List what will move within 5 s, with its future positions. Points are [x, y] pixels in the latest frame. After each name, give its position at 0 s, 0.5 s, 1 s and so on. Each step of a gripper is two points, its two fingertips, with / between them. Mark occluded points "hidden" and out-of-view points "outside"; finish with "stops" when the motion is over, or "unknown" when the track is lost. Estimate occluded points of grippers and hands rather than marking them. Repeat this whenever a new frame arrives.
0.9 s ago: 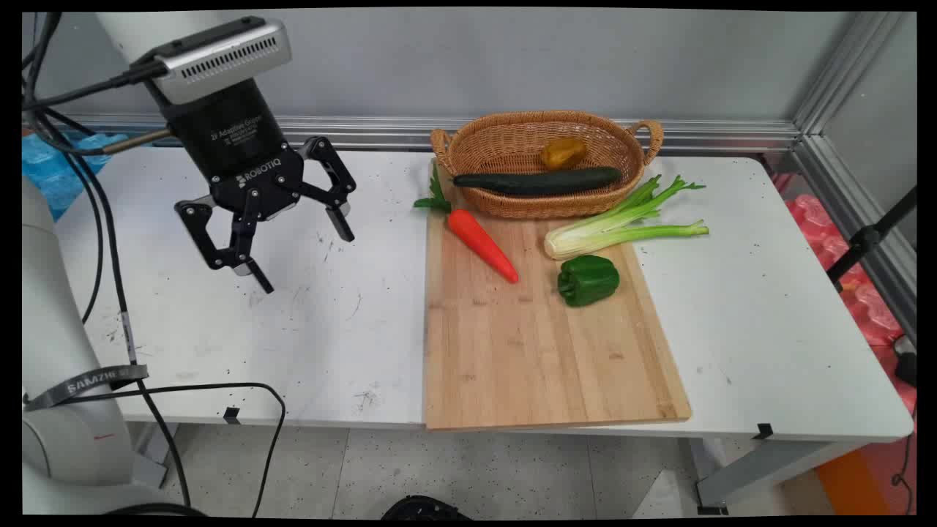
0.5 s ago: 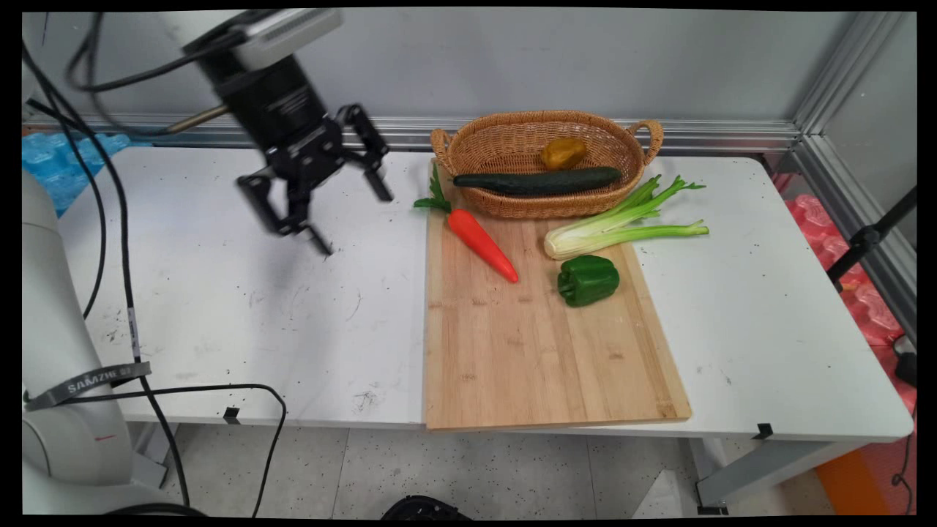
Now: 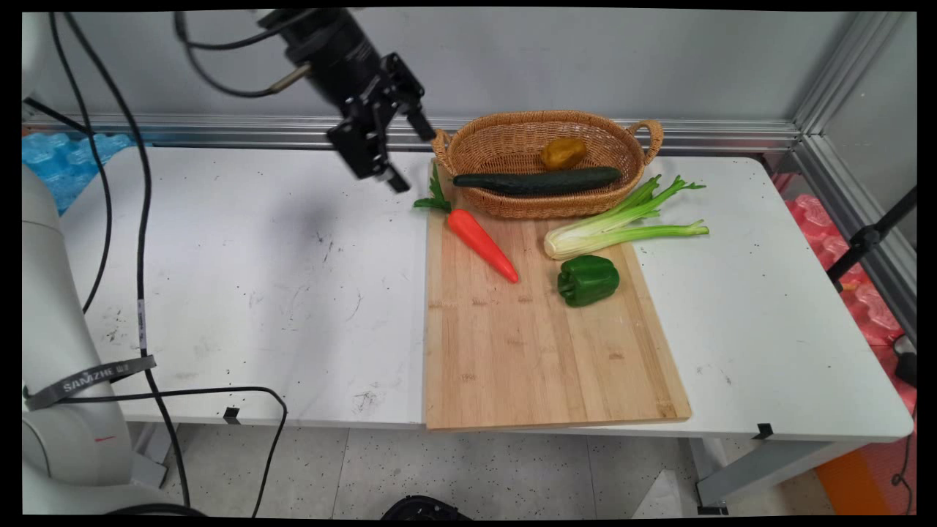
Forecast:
yellow-brown potato: [564, 154] [564, 154] [564, 154] [564, 154] [564, 154] [564, 154] [562, 154] [556, 149] [556, 130] [552, 125] [542, 140]
black two-finger gripper: [404, 190]/[432, 139] [462, 145]/[462, 103] [508, 123]/[496, 91] [540, 122]/[528, 96] [559, 138]/[548, 115] [573, 153]/[562, 132] [574, 160]/[565, 142] [568, 155]/[560, 139] [567, 138]/[559, 120] [561, 136]/[554, 115] [549, 154]/[542, 130]

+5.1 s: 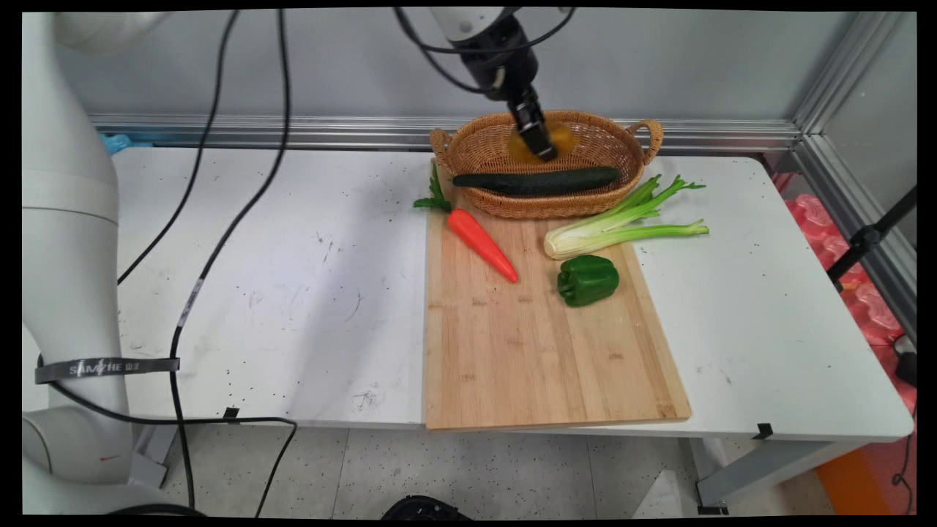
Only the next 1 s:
yellow-brown potato: [540, 142] [496, 184] [469, 229]
black two-finger gripper: [548, 157]/[540, 132] [496, 204]/[501, 171] [463, 251]/[477, 214]

